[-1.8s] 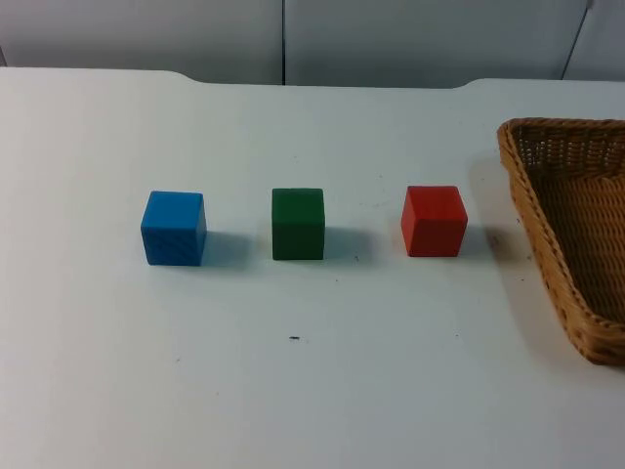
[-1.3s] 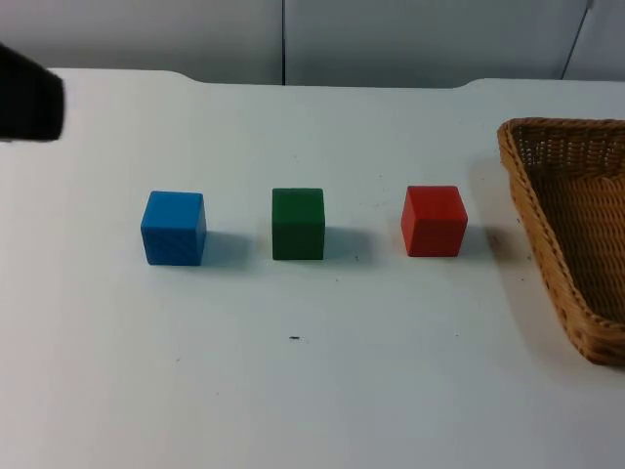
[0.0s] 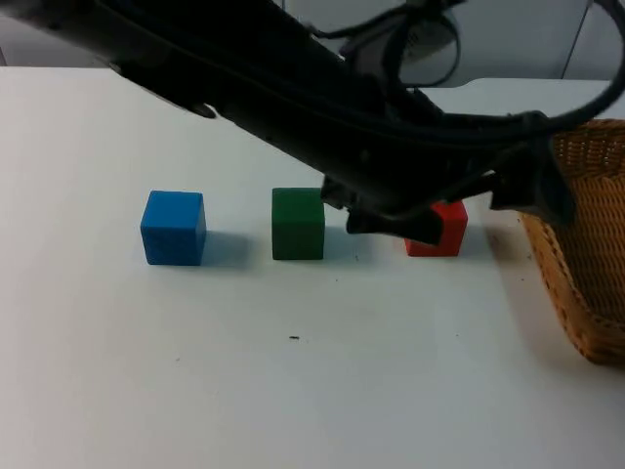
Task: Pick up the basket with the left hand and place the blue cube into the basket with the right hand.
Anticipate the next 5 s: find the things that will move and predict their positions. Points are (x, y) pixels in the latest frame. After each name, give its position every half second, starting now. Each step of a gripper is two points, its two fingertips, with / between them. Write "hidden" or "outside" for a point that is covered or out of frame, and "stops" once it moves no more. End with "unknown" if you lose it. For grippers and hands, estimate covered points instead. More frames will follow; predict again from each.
wicker basket: (598, 236) (598, 236) (598, 236) (601, 235) (610, 233) (619, 231) (535, 160) (437, 108) (290, 134) (142, 160) (59, 166)
robot's left gripper: (455, 232)/(560, 217) (503, 288)/(604, 274) (549, 308)/outside (558, 313)/outside (585, 304)/(597, 302) (598, 282)/(610, 280) (516, 145)/(528, 141) (276, 127)/(286, 122) (36, 172)/(45, 166) outside outside

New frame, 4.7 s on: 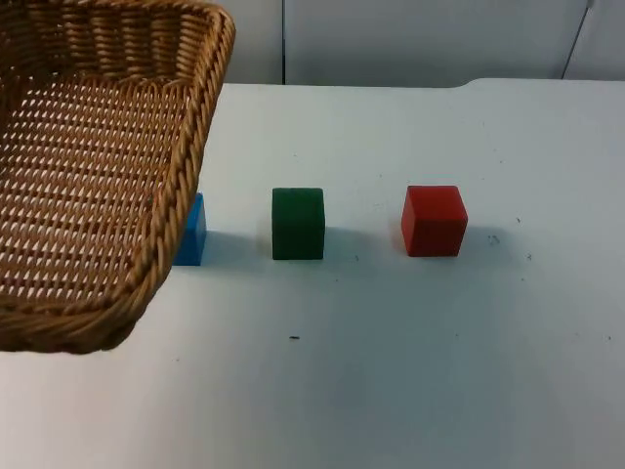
wicker basket: (83, 171) (42, 163) (33, 160) (28, 155) (21, 158) (16, 155) (16, 153) stops
blue cube: (174, 229) (174, 229) (174, 229) (174, 229) (174, 229) (174, 229) (174, 229) (174, 229) (172, 230) (166, 233) (151, 223)
robot's right gripper: outside outside outside outside (290, 61)/(337, 4) (198, 199)/(232, 130) (152, 215)/(184, 148) (166, 262)/(196, 199) (176, 277)/(206, 220) (182, 278)/(203, 241) (192, 262)/(194, 258)

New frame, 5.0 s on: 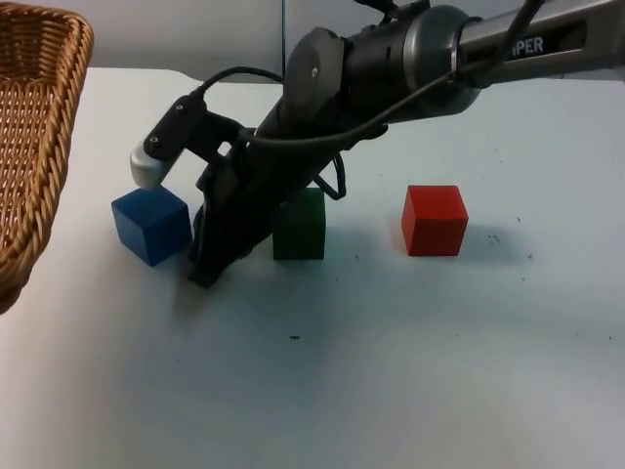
wicker basket: (18, 149) (19, 147) (21, 141) (27, 144) (27, 143) (26, 139) (24, 135) (24, 135) (24, 134) (37, 141) (48, 178)
blue cube: (151, 223) (151, 223) (151, 223) (148, 226) (162, 206) (188, 171) hidden hidden hidden (2, 141) (10, 169)
robot's right gripper: (192, 262)/(194, 258) (173, 246)/(210, 201) (116, 225)/(166, 178) (132, 248)/(164, 223) (156, 258)/(186, 230) (181, 105)/(217, 78) outside outside outside outside outside

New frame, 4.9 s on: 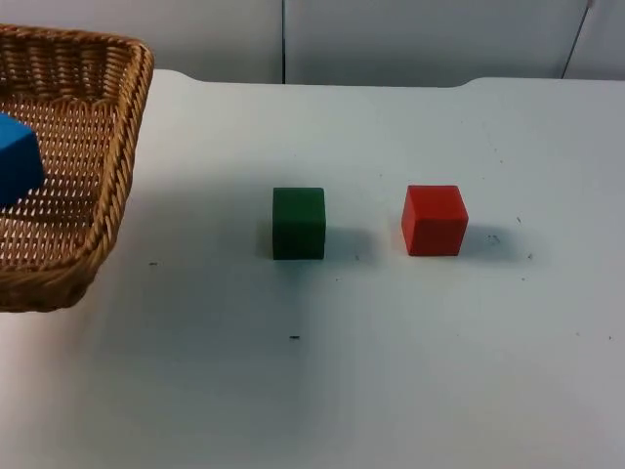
wicker basket: (47, 168) (51, 217) (48, 224) stops
blue cube: (8, 159) (20, 208) (18, 218) stops

